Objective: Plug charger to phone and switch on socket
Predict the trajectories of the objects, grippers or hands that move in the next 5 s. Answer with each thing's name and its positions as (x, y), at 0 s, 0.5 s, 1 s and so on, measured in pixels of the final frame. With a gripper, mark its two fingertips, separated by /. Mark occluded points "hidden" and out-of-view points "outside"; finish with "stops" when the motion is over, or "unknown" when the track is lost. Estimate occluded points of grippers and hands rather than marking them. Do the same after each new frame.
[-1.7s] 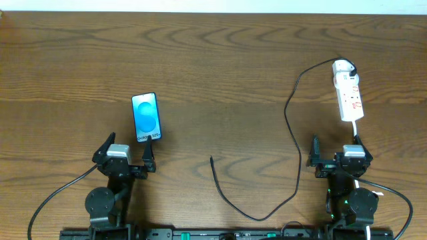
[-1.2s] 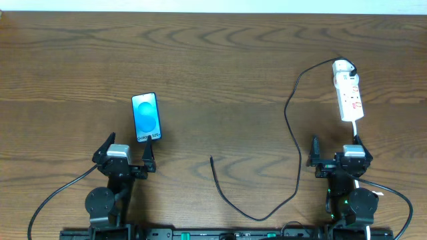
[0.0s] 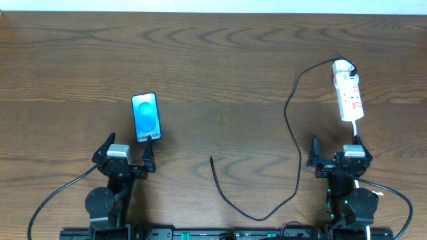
robot's left gripper: (116, 134)/(149, 137) (116, 134)/(149, 137) (116, 134)/(150, 137) (109, 128)/(145, 132) (104, 107)/(141, 110) (101, 97)/(136, 94) (106, 106)/(138, 99) (113, 108)/(135, 104) (108, 109)/(141, 102) (116, 114)/(147, 108) (121, 119)/(151, 113)

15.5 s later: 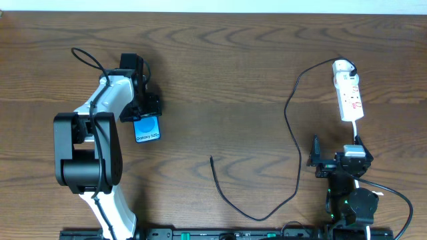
blue-screen smartphone: (145, 117) (145, 119) (146, 112) (177, 98) (194, 78) (198, 70) stops
robot's left gripper: (134, 118)/(156, 114) (134, 119)/(156, 115) (133, 113)/(155, 109) (171, 101)/(186, 90) (193, 81)/(197, 62) (197, 77)/(197, 52) stops

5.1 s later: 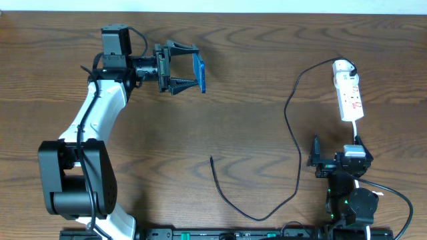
blue-screen smartphone: (199, 69) (199, 69) (199, 69) (199, 69) (199, 69) (198, 69) (197, 66) (195, 65) (194, 63) (192, 59) (191, 57)
robot's left gripper: (198, 78)/(197, 52) (198, 78)/(197, 52) (198, 78)/(197, 52) (198, 78)/(197, 52) (198, 78)/(197, 52) (197, 77)/(197, 51) (194, 72)/(197, 52) (192, 69)/(197, 53) (189, 68)/(195, 52) (188, 67)/(193, 49) (187, 63)/(191, 43)
robot's right gripper: (315, 136)/(354, 136) (315, 136)/(354, 136) (315, 136)/(354, 136) (315, 136)/(354, 136) (315, 136)/(354, 136) (315, 136)/(354, 136) (315, 136)/(354, 136) (315, 136)/(354, 136) (316, 136)/(354, 136) (319, 131)/(360, 131) (312, 131)/(351, 127)

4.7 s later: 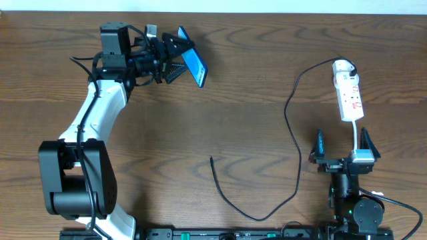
blue-screen smartphone: (191, 57) (190, 57) (188, 56) (198, 57) (209, 58) (224, 64) (237, 69) (241, 68) (245, 70) (248, 71) (250, 72)
robot's left gripper: (188, 63)/(192, 45) (187, 63)/(190, 42) (186, 63)/(189, 41) (196, 64)/(199, 42) (204, 65)/(208, 43) (221, 72)/(228, 50) (229, 76)/(237, 55) (232, 77)/(240, 55) (239, 80)/(247, 59) (243, 82)/(252, 62) (242, 82)/(251, 61)
robot's right gripper: (319, 129)/(360, 128) (310, 132)/(349, 127) (294, 104)/(326, 90) (257, 93)/(273, 75) (252, 94)/(267, 74) (244, 97)/(261, 80) (234, 94)/(257, 78) (237, 87)/(262, 76) (238, 86)/(261, 78) (239, 86)/(259, 79) (241, 85)/(258, 79)

